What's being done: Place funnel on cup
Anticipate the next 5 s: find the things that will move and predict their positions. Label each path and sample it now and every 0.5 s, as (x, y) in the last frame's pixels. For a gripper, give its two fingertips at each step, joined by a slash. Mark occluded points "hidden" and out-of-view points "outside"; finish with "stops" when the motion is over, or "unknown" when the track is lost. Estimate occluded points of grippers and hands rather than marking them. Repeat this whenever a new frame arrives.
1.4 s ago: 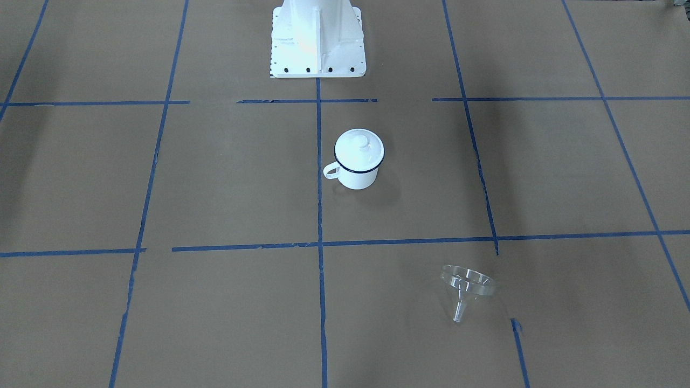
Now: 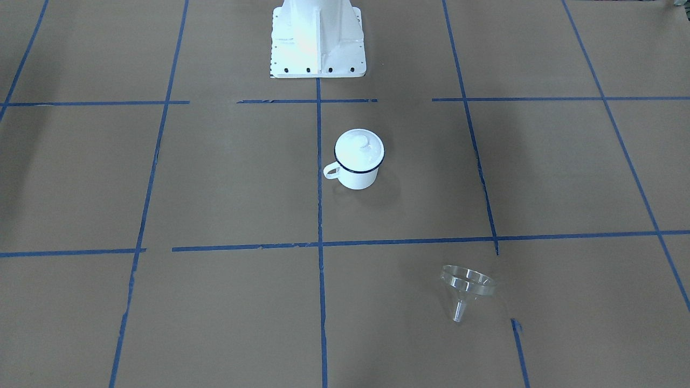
white round lid: (359, 147) (359, 147) (359, 147) (359, 147) (359, 147) (359, 147) (359, 147) (359, 147) (359, 146) (358, 146) (377, 148)
robot's left gripper: outside (580, 200)/(538, 190) (469, 178)/(426, 181) (390, 145)/(349, 150) (383, 144)/(343, 150) (380, 140)/(341, 146) (379, 138)/(341, 145) (382, 140)/(344, 146) (374, 142)/(350, 146) (367, 142)/(352, 144) (378, 127)/(363, 129)

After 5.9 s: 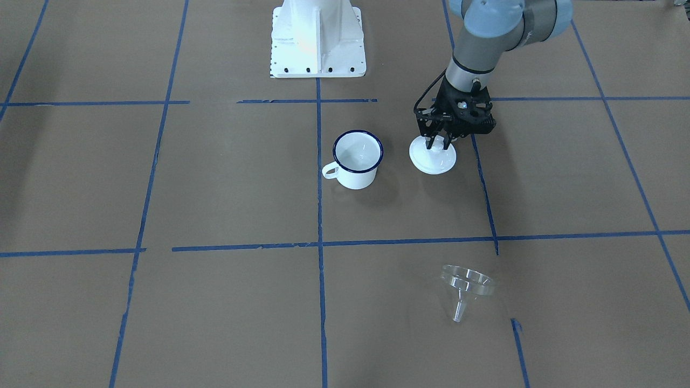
white round lid: (432, 155) (434, 165) (434, 170) stops
clear funnel: (466, 289) (466, 289) (466, 289) (466, 289) (466, 289) (466, 289) (466, 289) (466, 289) (466, 289) (464, 287) (450, 277)
robot's left gripper: (444, 147)/(430, 146) (444, 161)/(430, 161) (444, 165)/(431, 165) (444, 167)/(430, 168) (455, 163)/(421, 164) (463, 186)/(436, 197) (460, 221)/(458, 239) (470, 260)/(475, 281) (474, 282)/(480, 303) (473, 295)/(474, 299) (457, 281)/(457, 282)

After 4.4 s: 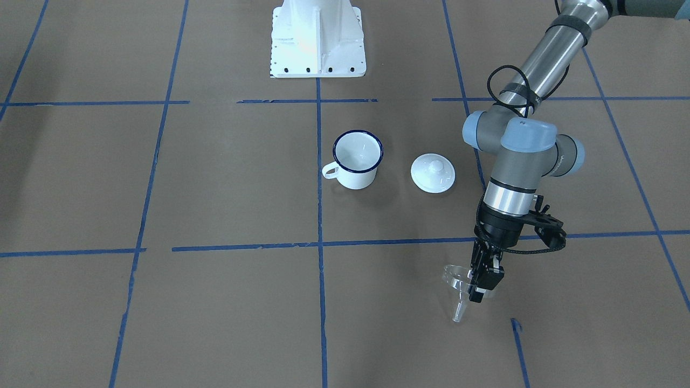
clear funnel: (466, 289) (452, 278) (420, 216) (398, 180) (382, 158) (370, 145) (363, 142) (361, 143) stops
robot's left gripper: (473, 295)/(475, 301) (460, 284)/(460, 285) (421, 228)/(421, 229) (366, 163)/(365, 164) (349, 140)/(348, 141) (353, 160)/(352, 161) (344, 153)/(343, 153) (336, 146)/(334, 147) (340, 150)/(338, 151) (340, 154)/(338, 155) (346, 152)/(334, 158)

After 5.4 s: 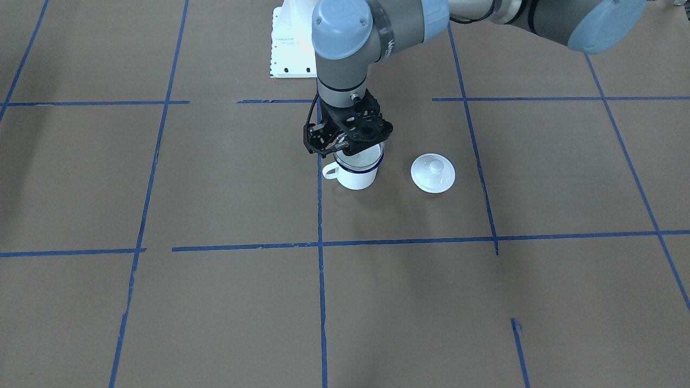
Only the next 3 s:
robot's left gripper: (363, 138)/(326, 155) (452, 139)/(407, 144) (658, 160)/(603, 155) outside outside outside outside

